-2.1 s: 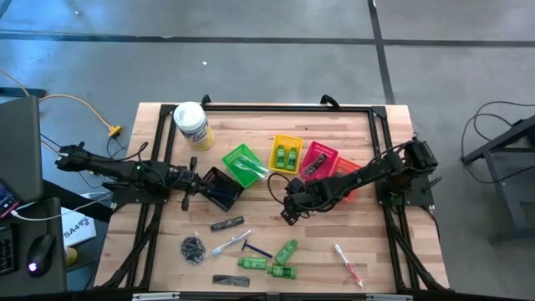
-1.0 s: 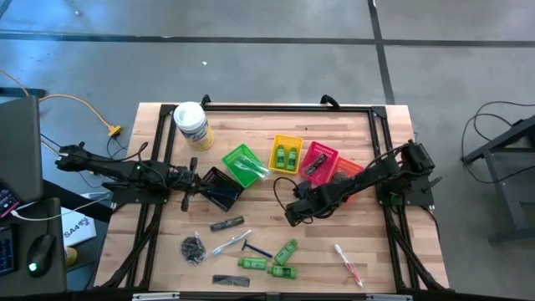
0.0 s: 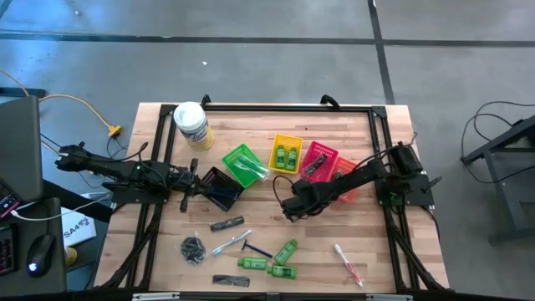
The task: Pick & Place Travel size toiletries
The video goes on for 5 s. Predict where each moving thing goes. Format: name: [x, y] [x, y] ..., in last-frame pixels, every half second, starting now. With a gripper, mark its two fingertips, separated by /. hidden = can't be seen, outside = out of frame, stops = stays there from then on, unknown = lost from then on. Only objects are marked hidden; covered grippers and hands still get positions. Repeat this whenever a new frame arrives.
black comb in plastic wrapper: hidden [302, 212] [299, 222] [298, 223] [297, 225] [294, 220] [288, 212] [299, 194] [316, 194] [318, 213] [318, 213]
robot's right gripper: [302, 210]/[312, 203] [301, 232]/[305, 221] [304, 236]/[306, 227] [303, 230]/[303, 227] [303, 228]/[303, 228] [300, 221]/[300, 221] [296, 213]/[296, 213] [308, 197]/[308, 197] [328, 189]/[328, 188] [332, 185]/[332, 185] [324, 204]/[324, 204]

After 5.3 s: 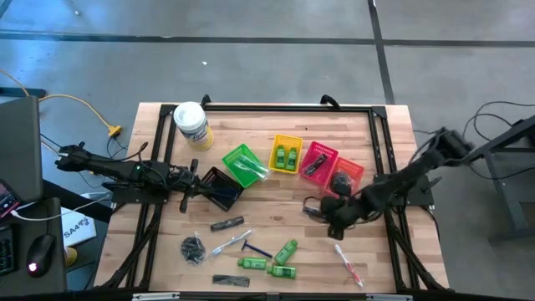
black comb in plastic wrapper: [318, 213] [318, 213] hidden hidden hidden hidden hidden [313, 193] [321, 189] [326, 181] [331, 164]
robot's right gripper: [324, 215]/[324, 215] [320, 224]/[322, 215] [319, 221]/[322, 206] [322, 224]/[325, 210] [320, 219]/[321, 213] [317, 214]/[317, 211] [315, 210]/[315, 210] [313, 196]/[313, 196] [327, 191]/[327, 191] [330, 186]/[330, 186] [331, 158]/[331, 157]

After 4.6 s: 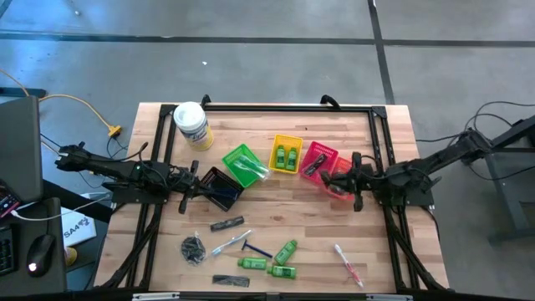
black comb in plastic wrapper: [326, 179] [332, 161] hidden hidden hidden hidden hidden [319, 163] stops
robot's left gripper: [213, 194]/[213, 194] [213, 194]/[213, 194] [213, 194]/[213, 194] [213, 193]/[213, 193] [213, 193]/[213, 193] [213, 194]/[213, 194] [213, 194]/[213, 194] [213, 194]/[213, 194] [213, 194]/[213, 194] [210, 195]/[210, 195] [204, 218]/[204, 218]
robot's right gripper: [329, 182]/[329, 181] [329, 157]/[329, 157] [324, 159]/[324, 159] [320, 163]/[319, 162] [319, 166]/[316, 156] [313, 162]/[313, 155] [333, 162]/[333, 162] [334, 170]/[334, 170] [333, 175]/[333, 174] stops

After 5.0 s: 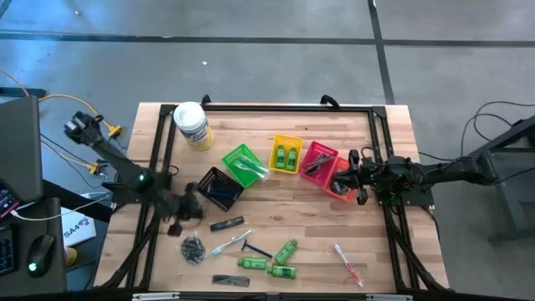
round black item in clear bag: [193, 249] [193, 249] [193, 249] [193, 249] [193, 249] [194, 248] [196, 247] [202, 243] [230, 228] [273, 207] [296, 190]
robot's left gripper: [204, 218]/[204, 218] [190, 232]/[189, 240] [178, 238]/[180, 252] [177, 237]/[184, 248] [179, 244]/[187, 254] [181, 246]/[184, 252] [184, 247]/[184, 247] [191, 240]/[191, 240] [222, 224]/[222, 224] [264, 198]/[264, 198] [287, 183]/[287, 183]
robot's right gripper: [331, 177]/[331, 177] [331, 181]/[331, 180] [331, 182]/[331, 182] [332, 188]/[332, 188] [333, 190]/[333, 190] [333, 191]/[333, 191] [333, 191]/[333, 191] [333, 191]/[333, 191] [333, 191]/[333, 191] [339, 186]/[339, 185] [338, 179]/[338, 178]

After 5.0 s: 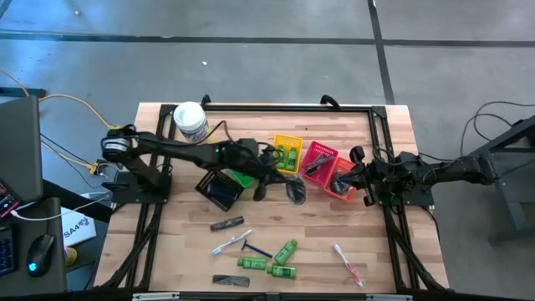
round black item in clear bag: [296, 190] [301, 172] [301, 164] [300, 163] [300, 163] [299, 163] [309, 164] [318, 164] [329, 167] [343, 172] [344, 177]
robot's left gripper: [287, 183]/[287, 183] [294, 165]/[294, 165] [292, 156]/[292, 156] [291, 157]/[291, 157] [291, 157]/[291, 157] [287, 160]/[287, 162] [249, 159]/[250, 167] [222, 180]/[222, 180] [219, 184]/[219, 184] stops
robot's right gripper: [338, 179]/[338, 178] [330, 177]/[328, 169] [312, 169]/[314, 154] [301, 163]/[305, 150] [297, 165]/[297, 161] [296, 162]/[296, 161] [303, 163]/[303, 162] [319, 160]/[319, 159] [329, 163]/[329, 162] [342, 170]/[343, 169] [345, 176]/[346, 176]

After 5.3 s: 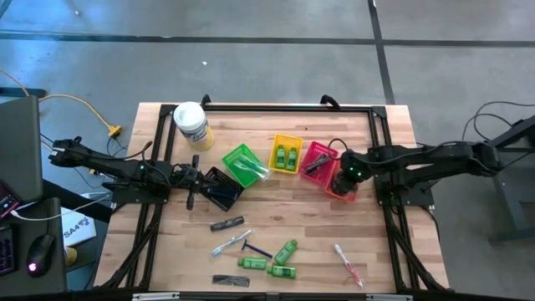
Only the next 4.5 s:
robot's right gripper: [342, 179]/[343, 178] [336, 181]/[339, 178] [335, 183]/[340, 177] [335, 184]/[339, 178] [335, 183]/[339, 178] [335, 181]/[339, 176] [330, 180]/[335, 174] [326, 180]/[329, 174] [326, 179]/[329, 173] [336, 187]/[341, 182]

